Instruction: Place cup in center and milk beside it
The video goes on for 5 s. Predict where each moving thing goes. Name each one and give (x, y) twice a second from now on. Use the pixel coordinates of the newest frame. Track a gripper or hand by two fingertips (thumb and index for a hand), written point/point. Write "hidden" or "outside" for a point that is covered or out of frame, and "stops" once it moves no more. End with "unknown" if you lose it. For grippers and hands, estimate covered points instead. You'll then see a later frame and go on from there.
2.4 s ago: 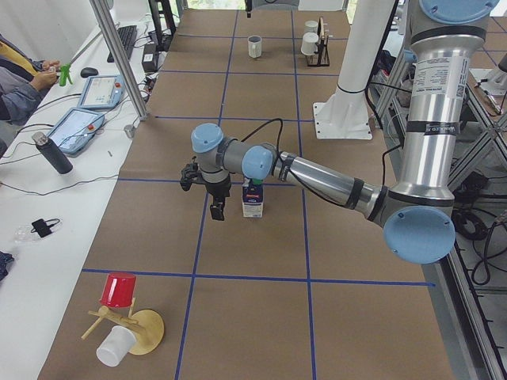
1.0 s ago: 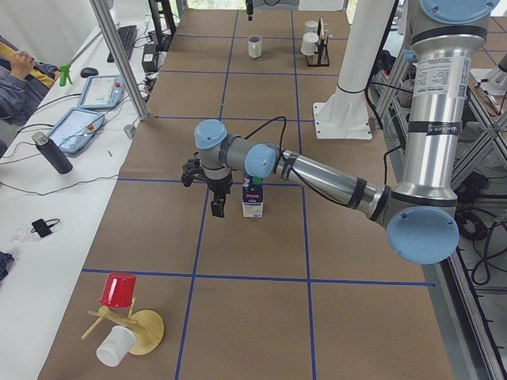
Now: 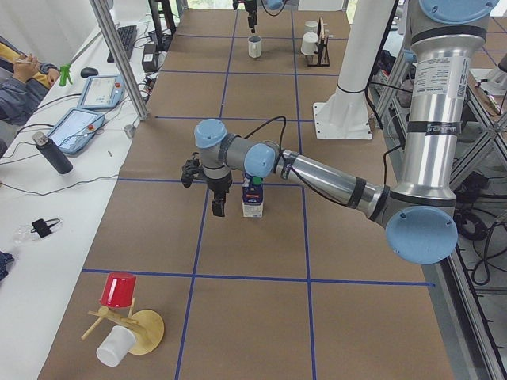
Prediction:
white cup: (254, 47) (254, 47) (254, 47) (254, 47) (253, 47) (252, 48) (242, 59) (227, 75) (218, 88) (218, 96) (219, 104)
human hand on the right: (50, 80)/(54, 82) (38, 70)/(39, 71) (25, 60)/(24, 60) (15, 51)/(12, 51) (14, 51)/(11, 50) (14, 51)/(10, 49) (15, 53)/(10, 51) (17, 55)/(12, 54) (18, 56)/(12, 55) (16, 54)/(10, 52) (14, 53)/(9, 50)
robot's right gripper: (255, 33)/(258, 25) (257, 37)/(259, 29) (257, 40)/(260, 32) (257, 41)/(260, 33) (256, 45)/(258, 38) (256, 44)/(257, 43) (249, 44)/(249, 43) (230, 65)/(230, 65) (215, 88)/(215, 87) (218, 97)/(218, 97) (219, 99)/(219, 99)

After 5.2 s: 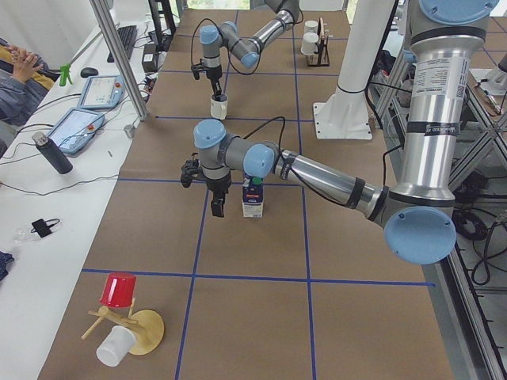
human hand on the left: (29, 57)/(35, 55) (28, 55)/(34, 53) (28, 54)/(34, 53) (28, 55)/(35, 54) (28, 56)/(36, 56) (28, 58)/(36, 58) (28, 60)/(36, 61) (29, 61)/(36, 63) stops
human hand on the right: (13, 52)/(8, 49) (15, 54)/(10, 51) (16, 55)/(12, 53) (17, 55)/(13, 54) (18, 55)/(14, 54) (19, 56)/(15, 55) (20, 58)/(16, 56) (21, 58)/(18, 56) stops
robot's left gripper: (220, 216)/(225, 194) (220, 214)/(224, 193) (219, 199)/(221, 178) (231, 185)/(230, 164) (235, 181)/(235, 161) (243, 186)/(243, 166) (246, 189)/(245, 169) (246, 191)/(244, 171) (246, 191)/(244, 172) (247, 192)/(247, 173) (251, 193)/(250, 174)
robot's right gripper: (219, 100)/(219, 100) (219, 101)/(216, 95) (206, 76)/(204, 69) (222, 43)/(223, 35) (241, 27)/(242, 20) (242, 28)/(243, 20) (243, 29)/(244, 22) (243, 29)/(244, 22) (243, 29)/(244, 22) (243, 29)/(244, 21) (247, 22)/(249, 14)

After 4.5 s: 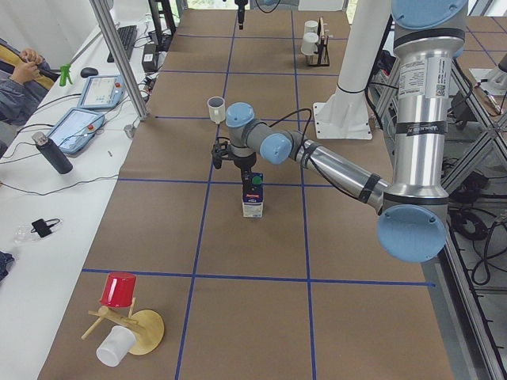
blue and white milk carton: (253, 196) (253, 196) (253, 196) (253, 196) (234, 173) (213, 147) (199, 126) (199, 115) (198, 108) stops
human hand on the left: (31, 63)/(38, 66) (31, 62)/(38, 66) (31, 61)/(37, 65) (29, 60)/(36, 63) (19, 52)/(25, 54) (9, 42)/(13, 43) (2, 36)/(6, 36) (2, 35)/(7, 36) (2, 35)/(7, 36) outside outside
robot's left gripper: (248, 192)/(247, 173) (251, 193)/(250, 174) (253, 198)/(253, 179) (253, 197)/(252, 181) (247, 183)/(247, 171) (219, 145)/(219, 134) (192, 117)/(193, 108) (192, 106)/(193, 97) (199, 103)/(200, 95) (197, 101)/(199, 89) (194, 103)/(196, 89)
robot's right gripper: (243, 29)/(244, 21) (247, 22)/(249, 14) (248, 20)/(250, 13) (249, 20)/(250, 13) (248, 20)/(250, 13) (250, 16)/(252, 8) stops

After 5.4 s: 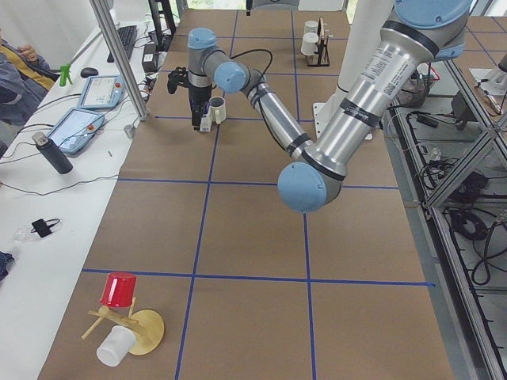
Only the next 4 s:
robot's left gripper: (196, 131)/(200, 115) (198, 174)/(205, 155) (213, 194)/(219, 172) (212, 201)/(218, 179) (210, 200)/(216, 178) (211, 206)/(216, 185) (225, 208)/(228, 187) (231, 208)/(233, 187) (224, 206)/(226, 185)

